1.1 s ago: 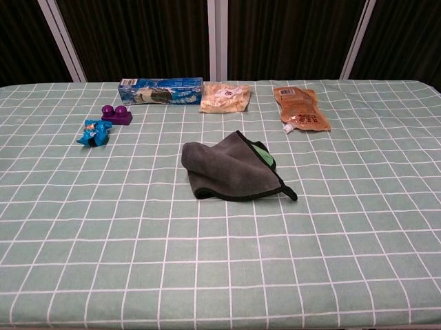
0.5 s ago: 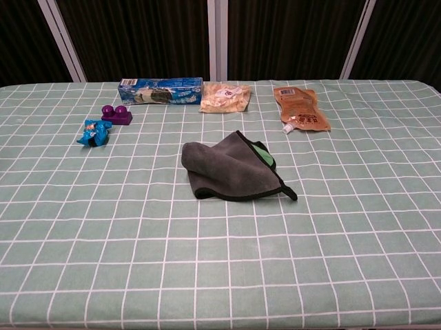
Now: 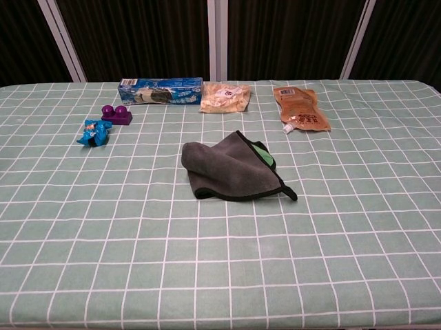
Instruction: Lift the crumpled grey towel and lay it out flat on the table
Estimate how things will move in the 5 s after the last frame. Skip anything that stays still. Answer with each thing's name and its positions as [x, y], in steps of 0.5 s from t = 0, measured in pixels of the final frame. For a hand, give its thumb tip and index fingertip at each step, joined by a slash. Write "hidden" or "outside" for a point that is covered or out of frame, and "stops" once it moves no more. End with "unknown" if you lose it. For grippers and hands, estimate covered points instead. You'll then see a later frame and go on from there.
grey and green towel: [232, 169] [232, 169] [232, 169] [230, 169] [226, 166] [222, 162] [224, 143] [230, 100] [212, 92] [197, 102] [196, 104]
left robot hand: outside outside outside outside outside outside outside [45, 115]/[56, 56] [136, 113]/[138, 72] [168, 105]/[158, 96] [174, 132]/[159, 119]
right robot hand: outside [349, 185]/[335, 153] [291, 194]/[281, 167] [268, 193]/[261, 168] [257, 181]/[252, 162] [241, 158]/[238, 145] [226, 109]/[223, 96] [217, 36]/[215, 19] [197, 18]/[200, 1] [170, 30]/[179, 13] [174, 34]/[185, 17]

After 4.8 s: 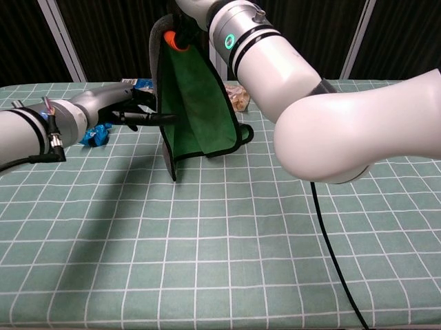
grey and green towel: [194, 105] [198, 102] [203, 103] [206, 96] [194, 77] [200, 91] [211, 127] [222, 172] [225, 193] stops
left robot hand: [179, 119]/[163, 108] [165, 152]/[154, 136] [161, 143]/[151, 131] [141, 108]/[126, 109] [110, 41]/[97, 32] [114, 72]/[102, 63] [130, 125]/[124, 113] [149, 181]/[164, 145] [129, 179]/[156, 110] [84, 140]/[99, 71] outside
right robot hand: [165, 35]/[174, 17] [187, 32]/[200, 16] [203, 39]/[219, 23] [236, 28]/[252, 13] [251, 12]/[265, 1] [267, 50]/[273, 34] [285, 108]/[286, 92] [298, 169]/[291, 140] [330, 176]/[314, 127] [373, 145]/[358, 99] outside

